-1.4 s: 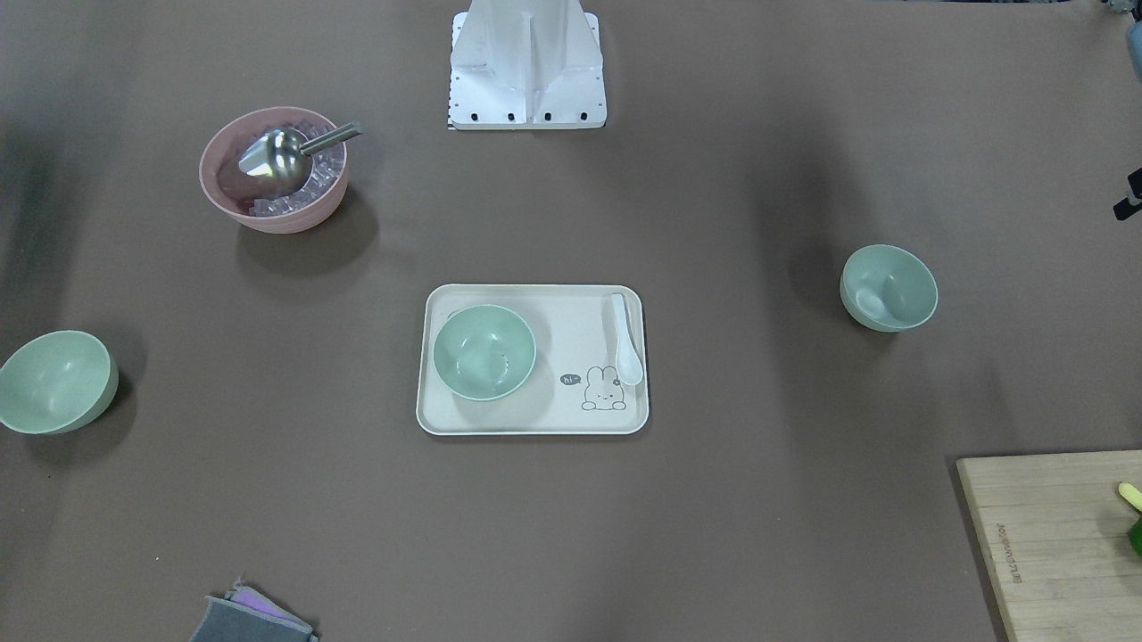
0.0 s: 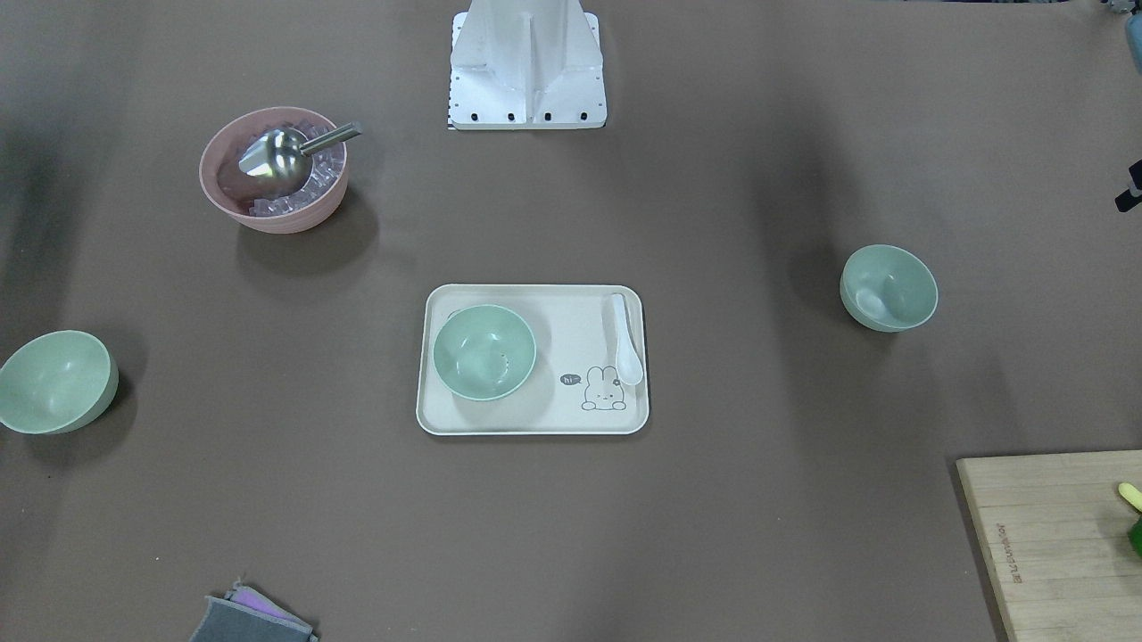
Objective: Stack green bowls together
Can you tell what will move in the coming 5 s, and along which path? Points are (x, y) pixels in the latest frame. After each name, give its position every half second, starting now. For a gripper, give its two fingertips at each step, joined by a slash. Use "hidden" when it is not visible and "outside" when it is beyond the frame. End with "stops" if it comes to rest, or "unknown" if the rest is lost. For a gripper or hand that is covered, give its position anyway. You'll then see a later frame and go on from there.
green bowl: (57, 382) (57, 382) (57, 382) (57, 381) (58, 381) (60, 380) (70, 380) (153, 386) (253, 379) (374, 356) (475, 338)
robot's left gripper: outside/(1119, 208) outside/(1117, 206) outside/(1116, 206) outside/(1116, 207) outside/(1116, 208) outside/(1116, 208) outside/(1116, 211) outside/(1086, 225) (1055, 259)/(999, 256) (1009, 288)/(955, 288) (982, 298)/(927, 299)
robot's right gripper: outside outside outside outside (12, 380)/outside (24, 384)/outside (5, 393)/outside (48, 403)/(45, 403) (235, 382)/(232, 382) (394, 349)/(391, 349) (434, 337)/(432, 336)

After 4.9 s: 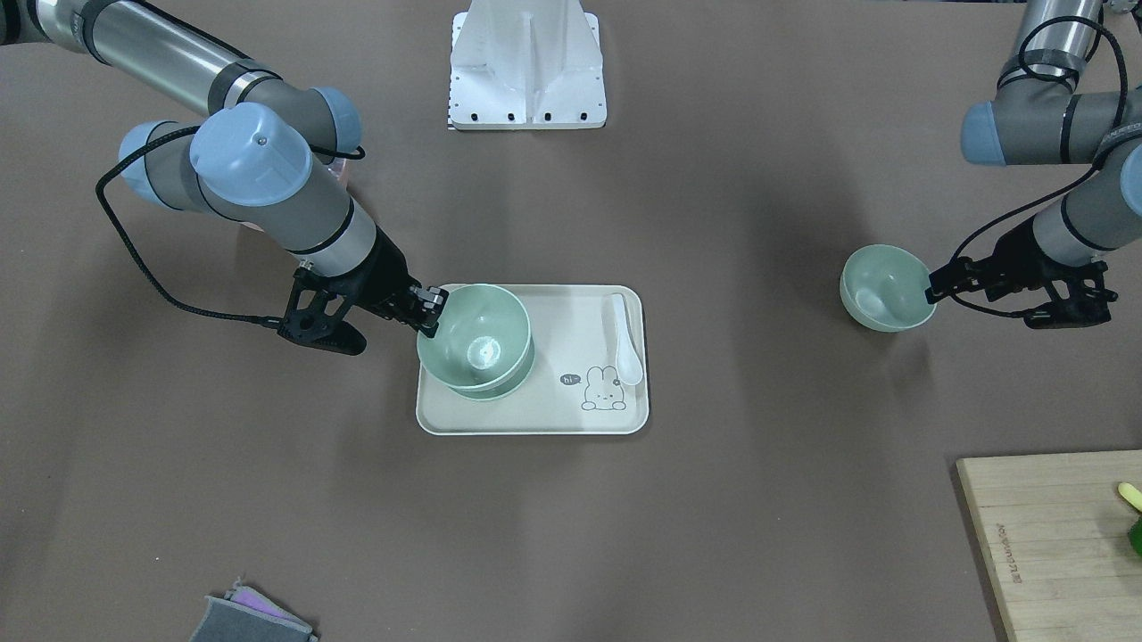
green bowl: (889, 289) (889, 289) (889, 289) (884, 290) (860, 293) (795, 300) (700, 307) (617, 308) (534, 309) (477, 314) (479, 325)
robot's left gripper: (984, 297)/(929, 298) (977, 301)/(923, 302) (963, 297)/(911, 297) (945, 295)/(898, 294) (898, 294)/(893, 294) (853, 307)/(850, 307) (699, 300)/(696, 300) (573, 286)/(570, 287) (536, 299)/(533, 299) (528, 317)/(525, 317) (528, 329)/(524, 329)
robot's right gripper: (432, 337)/(428, 337) (443, 338)/(440, 337) (445, 340)/(442, 340) (450, 343)/(431, 339) (417, 349)/(361, 337) (280, 360)/(217, 351) (125, 364)/(54, 364) (6, 364)/outside outside stops

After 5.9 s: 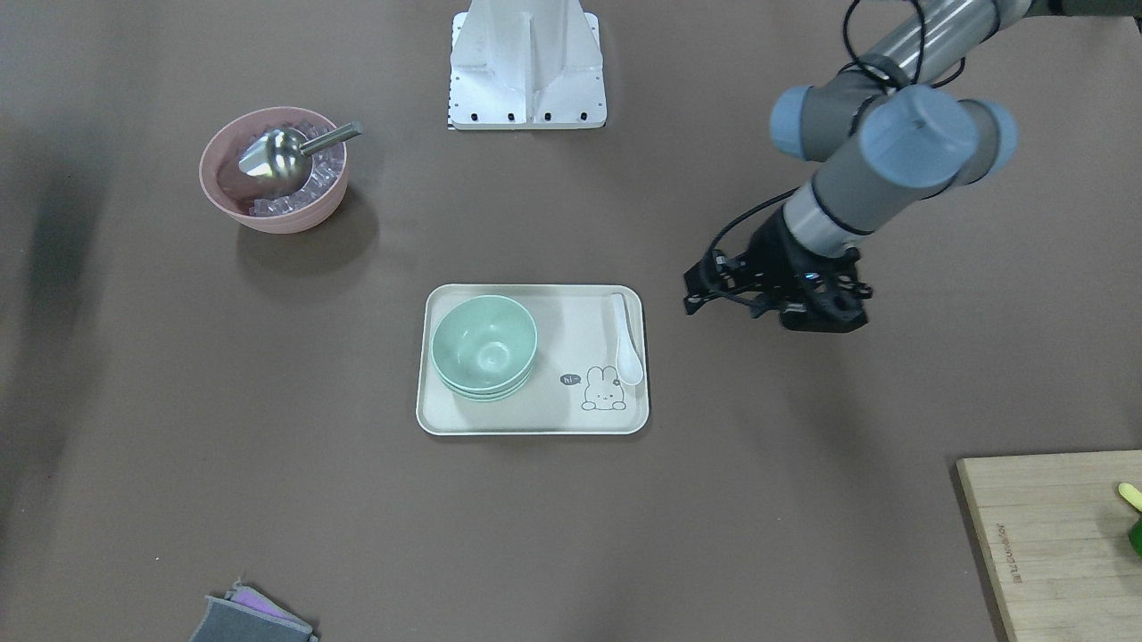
robot's left gripper: (744, 314)/(684, 310) (997, 279)/(934, 263) (1139, 246)/(1072, 229) outside/(1120, 226) outside/(1124, 222) outside/(1125, 228) outside/(1123, 225) outside/(1120, 222) stops

